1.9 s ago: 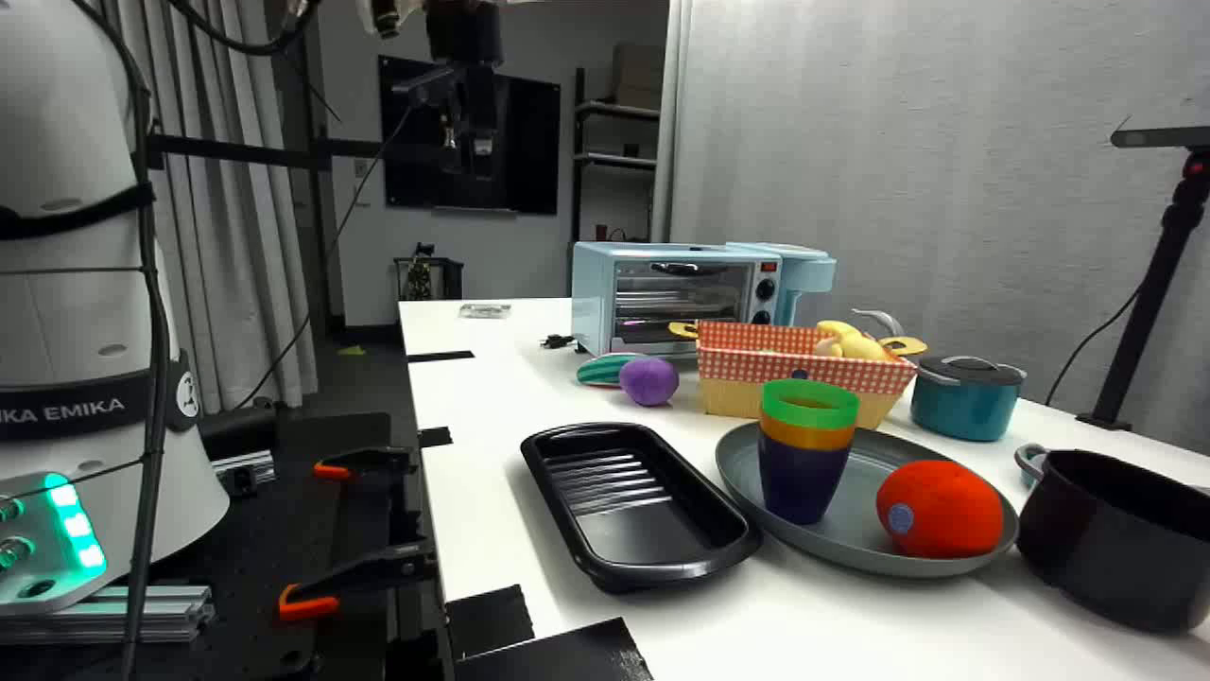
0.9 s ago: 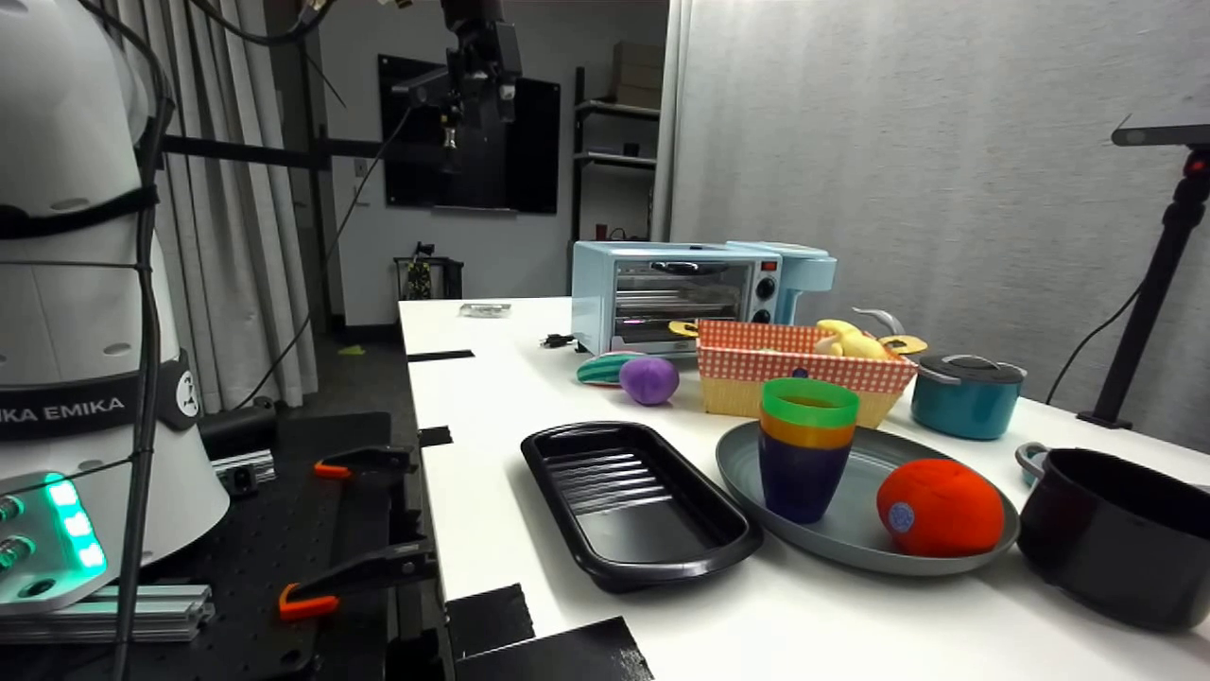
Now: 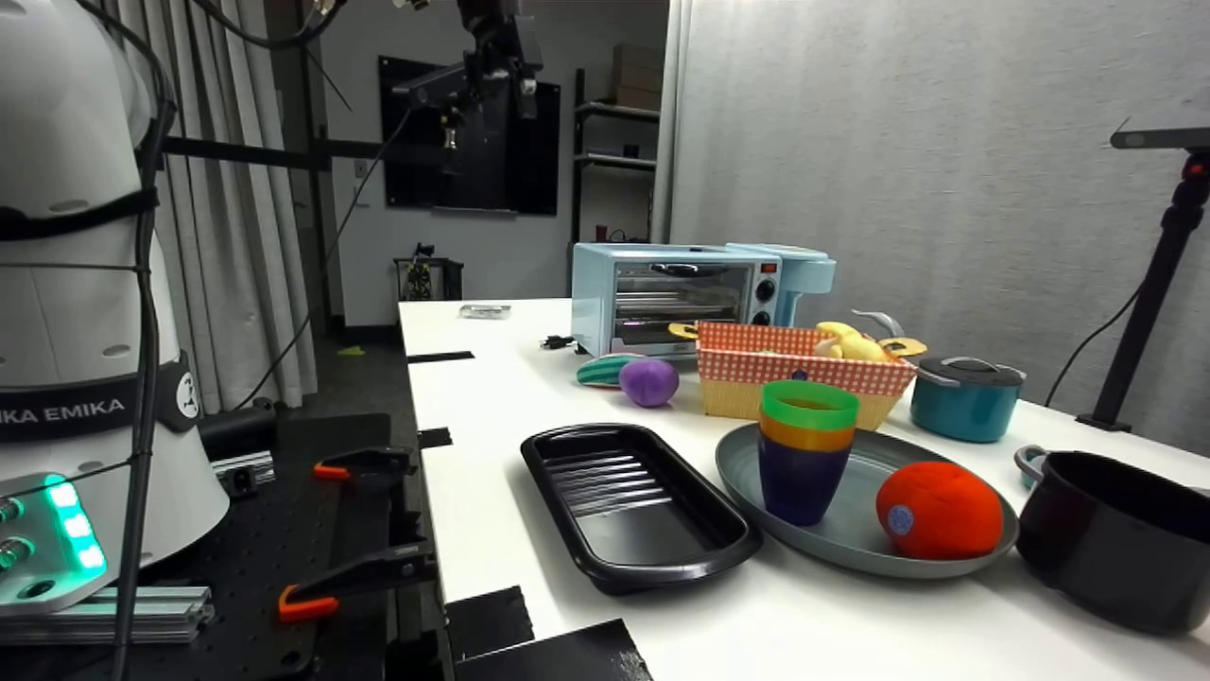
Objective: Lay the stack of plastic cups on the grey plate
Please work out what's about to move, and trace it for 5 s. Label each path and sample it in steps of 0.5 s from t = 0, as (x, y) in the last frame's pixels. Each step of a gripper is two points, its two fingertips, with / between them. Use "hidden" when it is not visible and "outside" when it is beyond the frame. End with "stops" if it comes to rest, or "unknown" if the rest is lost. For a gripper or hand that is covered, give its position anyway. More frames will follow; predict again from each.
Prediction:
gripper: (529, 113)/(498, 128) (584, 78)/(552, 105) (640, 24)/(609, 63) (658, 18)/(628, 59) (657, 19)/(627, 60) (649, 82)/(621, 114) (703, 146)/(669, 184) (723, 200)/(696, 236) (721, 205)/(695, 240) (727, 227)/(705, 258) (767, 268)/(755, 288)

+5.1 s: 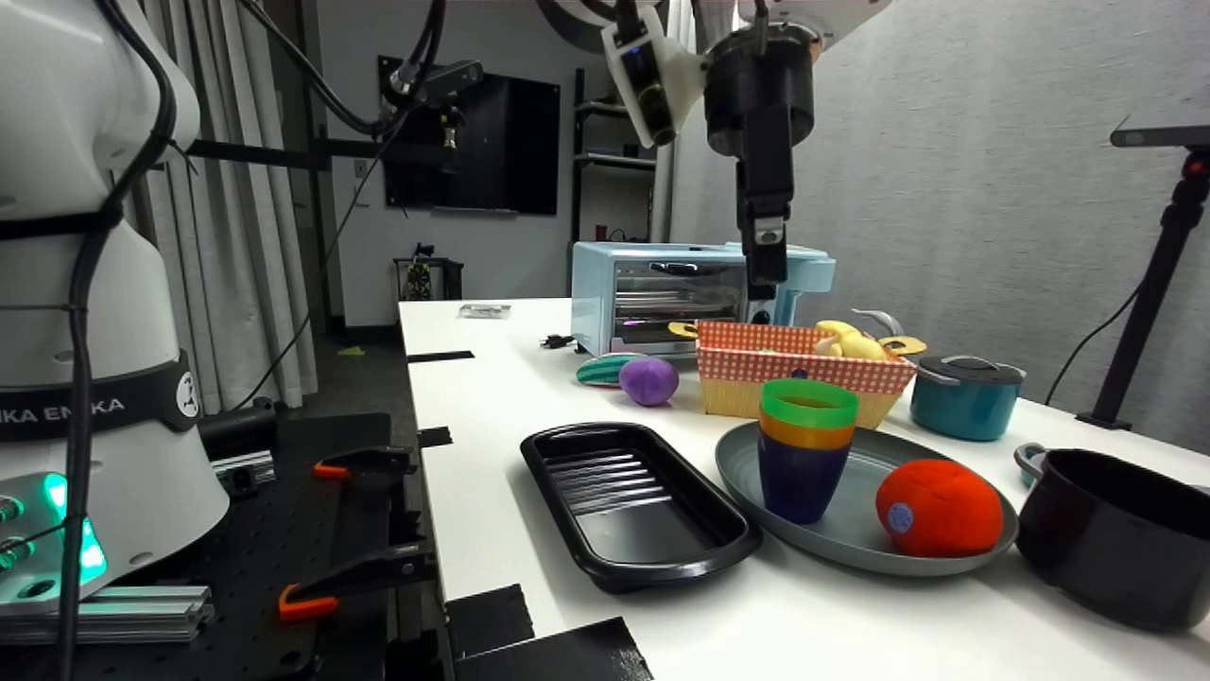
stack of plastic cups: (805, 450) (805, 450) (805, 450) (806, 450) (812, 451) (819, 452) (819, 452) (801, 454) (781, 445) (845, 457) (864, 436)
gripper: (772, 284)/(764, 301) (772, 339)/(781, 343) (763, 378)/(784, 374) (743, 401)/(769, 393) (745, 404)/(771, 395) (788, 390)/(812, 381) (780, 421)/(804, 410) (760, 445)/(776, 436) (766, 439)/(769, 436) (828, 432)/(828, 431) (856, 407)/(854, 408)

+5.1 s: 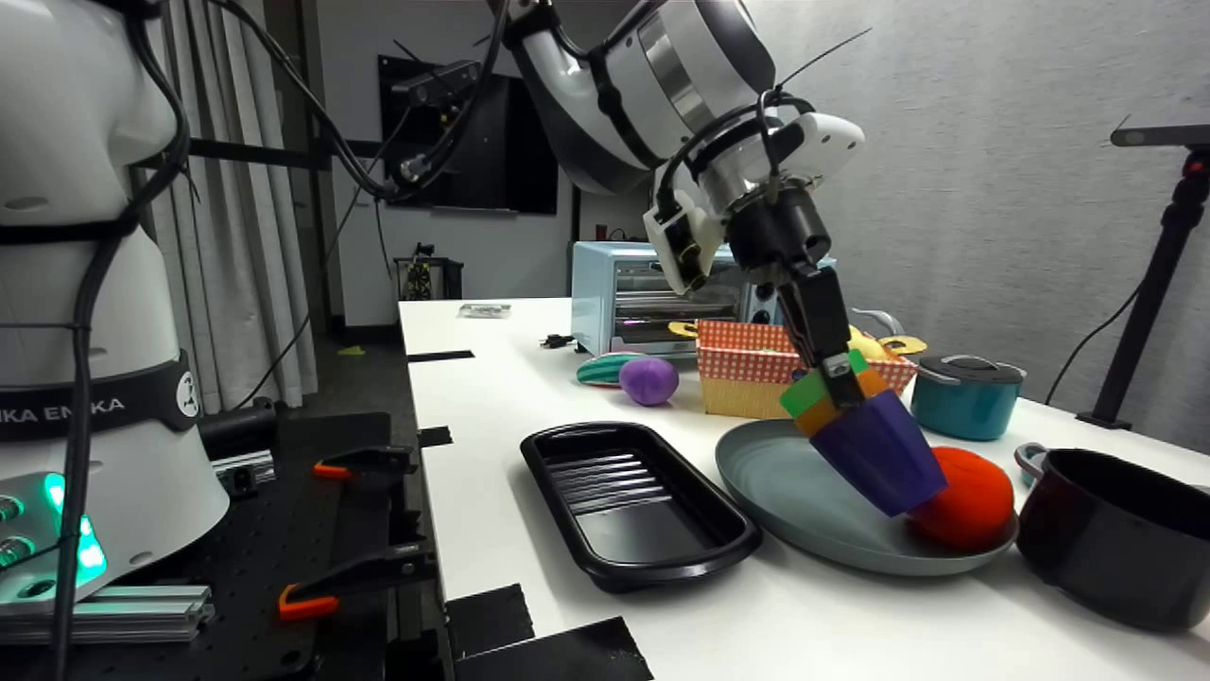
stack of plastic cups: (866, 433) (801, 449) (785, 458) (783, 462) stops
gripper: (851, 405)/(849, 406) (789, 418)/(787, 419) (771, 426)/(768, 428) (767, 426)/(753, 435) (769, 410)/(738, 431) (772, 389)/(740, 412) (763, 325)/(737, 352) (716, 273)/(710, 291) (679, 197)/(686, 210) (651, 142)/(662, 167) (646, 144)/(659, 170)

